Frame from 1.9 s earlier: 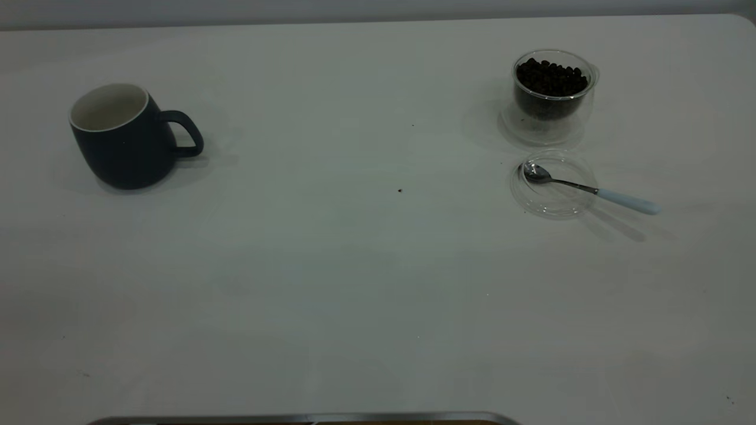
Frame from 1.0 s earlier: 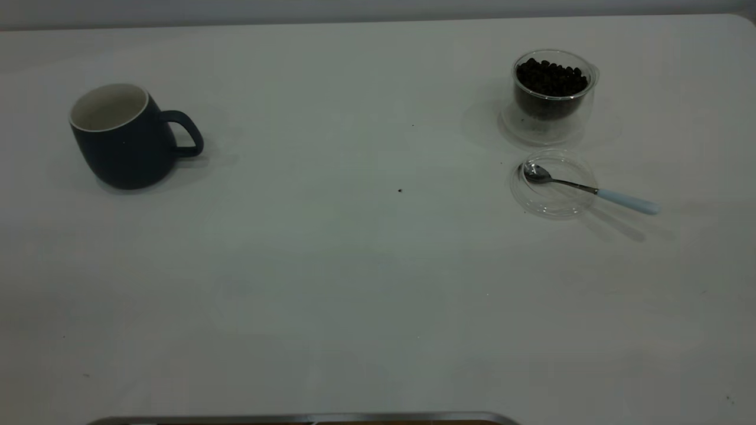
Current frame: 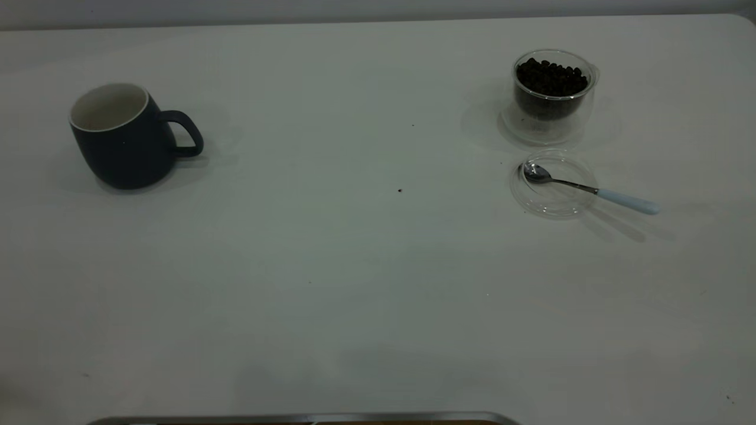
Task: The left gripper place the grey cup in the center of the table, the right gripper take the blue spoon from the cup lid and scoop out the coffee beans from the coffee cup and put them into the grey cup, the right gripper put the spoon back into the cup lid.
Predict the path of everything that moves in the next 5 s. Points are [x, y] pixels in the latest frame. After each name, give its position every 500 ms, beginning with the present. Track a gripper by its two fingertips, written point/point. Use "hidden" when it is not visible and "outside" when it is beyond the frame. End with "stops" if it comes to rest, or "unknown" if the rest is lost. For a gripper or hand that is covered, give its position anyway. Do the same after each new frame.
dark grey mug: [129, 136] [129, 136] [129, 136] [129, 135] [158, 131] [250, 124] [333, 122] stops
robot's left gripper: outside outside outside [34, 90]/[37, 126] [96, 106]/[94, 143] [212, 92]/[207, 132] [270, 78]/[272, 120] outside outside outside outside

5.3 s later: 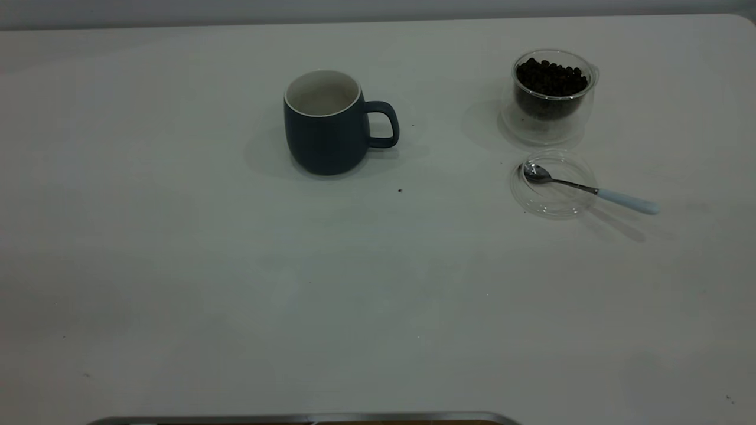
robot's right gripper: outside outside outside outside outside outside outside [632, 52]/[681, 90] [699, 97]/[729, 151] [656, 173]/[674, 226] [631, 187]/[643, 237]

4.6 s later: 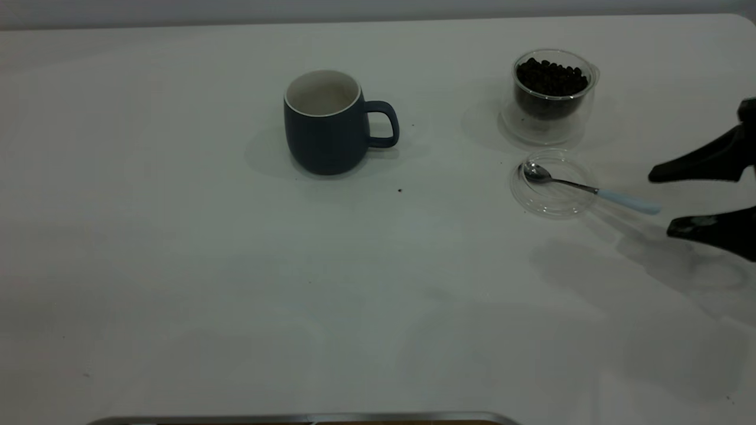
blue-handled spoon: [589, 189] [589, 189] [589, 186] [588, 176] [587, 174] [587, 175] [589, 176] [590, 177] [602, 160] [631, 100] [627, 21]
robot's right gripper: [651, 178]/[668, 230] [630, 185]/[640, 235] [626, 169]/[632, 220] [631, 148]/[637, 196] [636, 155]/[649, 196] [614, 157]/[629, 195] [605, 163]/[618, 192] [608, 173]/[611, 180] [639, 159]/[642, 165] [674, 84]/[678, 90] [660, 8]/[667, 12]

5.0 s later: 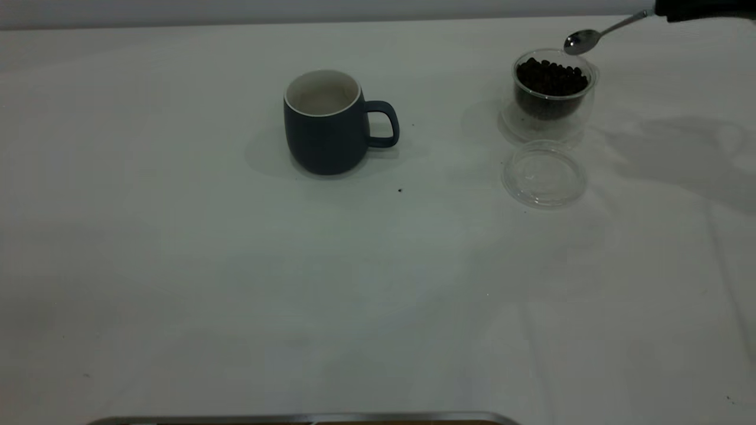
blue-handled spoon: [627, 21] [614, 49] [596, 66] [596, 73] [596, 77] [595, 75] [605, 64] [604, 58] [543, 59] [466, 61] [390, 64]
robot's right gripper: [660, 8]/[667, 12] [641, 34]/[648, 35] [612, 55]/[618, 57] [625, 64]/[630, 69] [617, 77]/[621, 84] [624, 74]/[626, 81] [639, 65]/[640, 73] [637, 58]/[637, 65] [585, 63]/[586, 71] [492, 63]/[493, 71] [422, 56]/[426, 63]

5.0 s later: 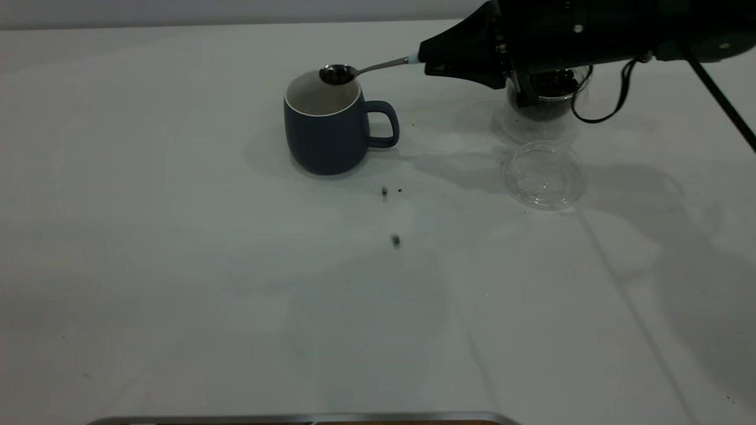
blue-handled spoon: [390, 64] [387, 47] [385, 31] [460, 36] [583, 88] [615, 146] [588, 167] [573, 170] [578, 173] stops
robot's right gripper: [422, 56]/[426, 63] [409, 66]/[413, 69] [409, 49]/[414, 50] [512, 1]/[517, 7] [653, 91]/[657, 99] [642, 140]/[646, 147] [619, 162]/[621, 170] [601, 167]/[603, 175] [595, 151]/[609, 192] [645, 140]/[680, 183] outside

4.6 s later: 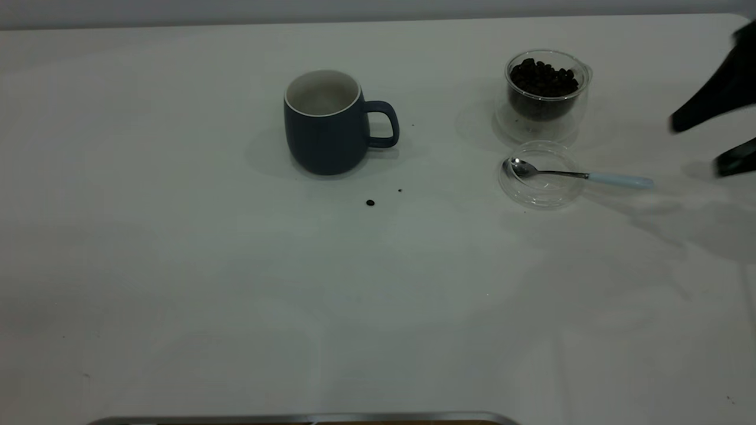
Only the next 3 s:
robot's right gripper: [680, 122]/[723, 165] outside outside outside outside outside outside

